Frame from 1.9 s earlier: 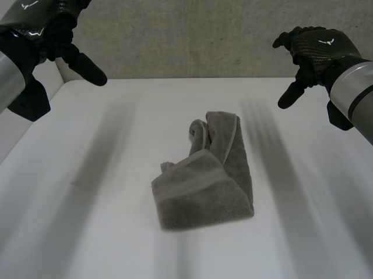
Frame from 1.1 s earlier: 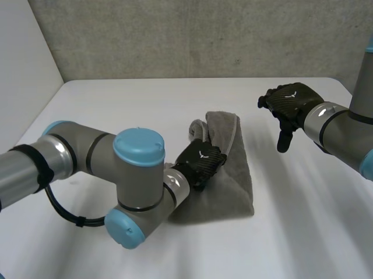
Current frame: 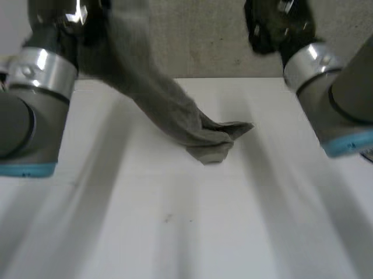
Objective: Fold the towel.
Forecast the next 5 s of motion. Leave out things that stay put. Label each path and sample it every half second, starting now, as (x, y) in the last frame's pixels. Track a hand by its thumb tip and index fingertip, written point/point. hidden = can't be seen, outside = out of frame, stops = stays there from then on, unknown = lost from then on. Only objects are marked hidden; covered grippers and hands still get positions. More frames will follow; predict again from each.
gray towel: (151, 89) (144, 108) (167, 139) (190, 171) (201, 184) (204, 185) (205, 183) (196, 173) (173, 152) (154, 132) (161, 131)
left robot hand: (101, 20)/(108, 3) (103, 48)/(115, 38) (110, 104)/(120, 93) (117, 160)/(124, 148) (128, 178)/(141, 153) (142, 170)/(162, 130) (153, 149)/(166, 126) (142, 116)/(152, 101) (97, 65)/(110, 46) (55, 23)/(68, 10) (57, 49)/(69, 34)
right robot hand: (258, 48)/(251, 38) (219, 157)/(203, 116) (242, 180)/(223, 144) (266, 203)/(243, 172) (279, 201)/(257, 165) (284, 185)/(264, 140) (283, 180)/(264, 136) (267, 181)/(248, 137) (227, 190)/(210, 148) (215, 161)/(202, 135) (226, 150)/(214, 132)

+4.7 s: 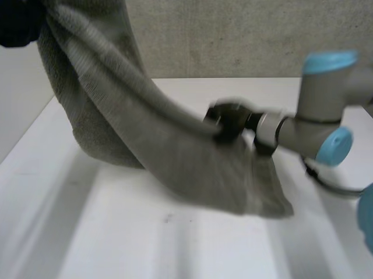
gray towel: (147, 125) (170, 135) (193, 146) (198, 148) (198, 148) (198, 148) (197, 145) (195, 139) (201, 142) (210, 145) (213, 121)
left robot hand: (40, 9)/(51, 0) (69, 76)/(81, 57) (98, 142)/(112, 113) (118, 169)/(134, 136) (132, 178)/(149, 147) (127, 160)/(135, 144) (115, 137)/(121, 126) (99, 100)/(107, 92) (89, 97)/(98, 89) (80, 102)/(90, 94) (91, 75)/(99, 63)
right robot hand: (217, 138)/(207, 123) (232, 158)/(219, 138) (246, 179)/(231, 152) (251, 190)/(233, 159) (252, 199)/(233, 164) (256, 195)/(236, 156) (265, 195)/(245, 154) (276, 201)/(258, 161) (302, 170)/(287, 141) (332, 129)/(320, 114) (318, 70)/(308, 57)

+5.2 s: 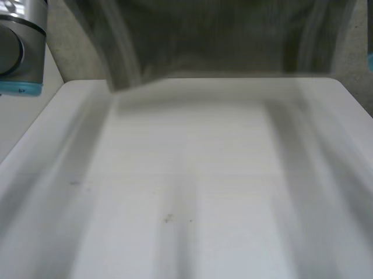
gray towel: (210, 26) (194, 105) (202, 145) (204, 167) (198, 162) (198, 162) (233, 168) (209, 168) (193, 170) (184, 172) (174, 175)
left robot hand: outside (101, 118)/(109, 109) (85, 134)/(94, 125) (83, 144)/(95, 126) (101, 145)/(118, 102) (110, 142)/(114, 94) (110, 139)/(113, 89) (107, 137)/(109, 85) (113, 131)/(116, 75) (122, 125)/(126, 65) (131, 119)/(136, 54)
right robot hand: outside (279, 130)/(269, 116) (299, 146)/(284, 132) (307, 151)/(289, 131) (298, 139)/(280, 105) (308, 172)/(298, 153) (360, 150)/(354, 134) (203, 188)/(184, 167) (161, 201)/(138, 174) (161, 204)/(138, 169) (161, 207)/(138, 165)

